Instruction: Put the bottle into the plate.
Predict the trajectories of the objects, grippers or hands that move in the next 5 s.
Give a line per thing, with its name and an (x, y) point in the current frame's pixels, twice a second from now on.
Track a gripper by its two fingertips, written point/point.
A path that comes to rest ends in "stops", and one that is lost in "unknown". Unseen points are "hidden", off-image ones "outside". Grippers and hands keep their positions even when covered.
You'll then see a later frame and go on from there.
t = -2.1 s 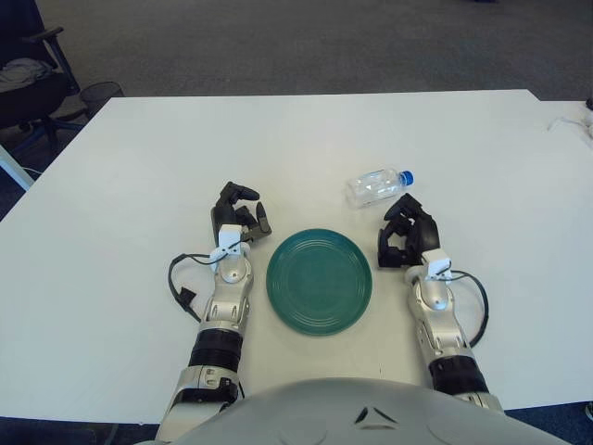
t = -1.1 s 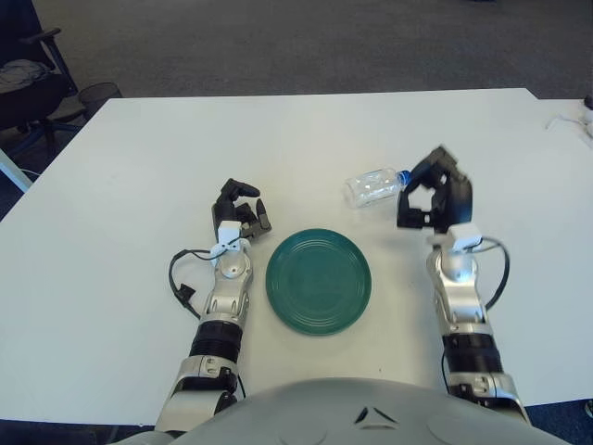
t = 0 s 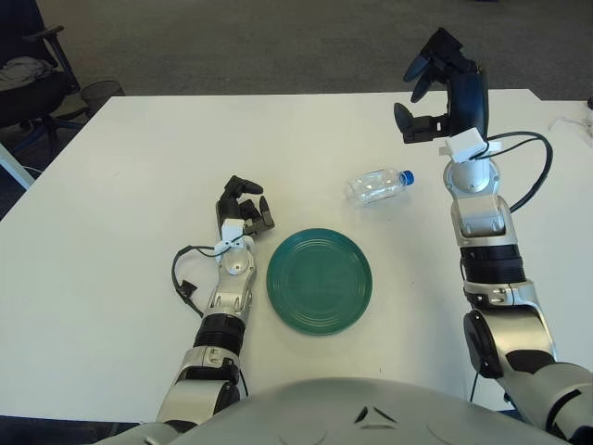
clear plastic bottle with blue cap: (378, 187) (378, 187) (378, 187) (378, 187) (378, 187) (378, 187) (376, 186) (374, 186) (373, 187) (369, 188) (366, 189)
right gripper: (397, 103)/(405, 80) (380, 151)/(370, 117) (389, 188)/(349, 130) (391, 195)/(345, 130) (391, 196)/(349, 136) (388, 205)/(357, 149) (385, 209)/(364, 157) (382, 210)/(362, 157) (380, 210)/(360, 158) (376, 211)/(355, 158) (370, 209)/(357, 166)

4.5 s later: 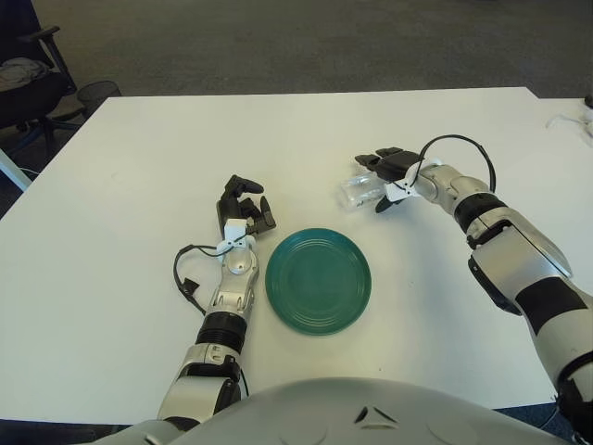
clear plastic bottle with blue cap: (369, 188) (366, 189) (362, 190) (364, 192) (366, 184) (359, 122) (328, 156) (311, 221) (317, 248) (324, 252) (329, 246)
right gripper: (376, 211)/(355, 159) (370, 209)/(357, 166) (363, 206)/(359, 174) (365, 209)/(362, 176) (364, 200)/(364, 169) (356, 145)/(359, 103) (332, 177)/(320, 130) (336, 223)/(297, 193) (348, 240)/(303, 220) (354, 245)/(310, 225) (354, 247)/(313, 222)

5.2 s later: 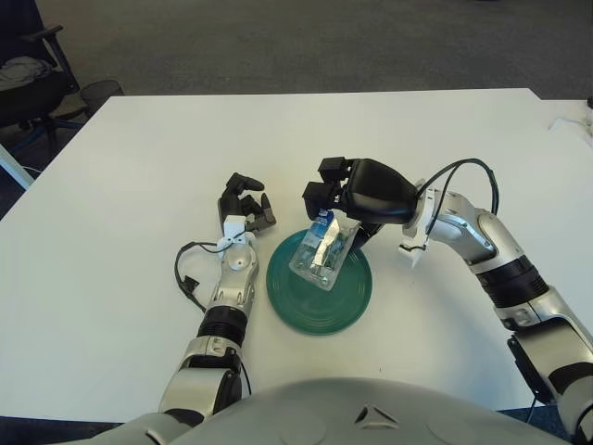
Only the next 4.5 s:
right gripper: (351, 249)/(312, 219) (352, 255)/(304, 215) (354, 260)/(296, 212) (356, 255)/(294, 195) (360, 206)/(316, 122) (407, 106)/(426, 40) (447, 76)/(473, 31) (436, 98)/(444, 68) (411, 113)/(421, 98) (382, 157)/(386, 152)

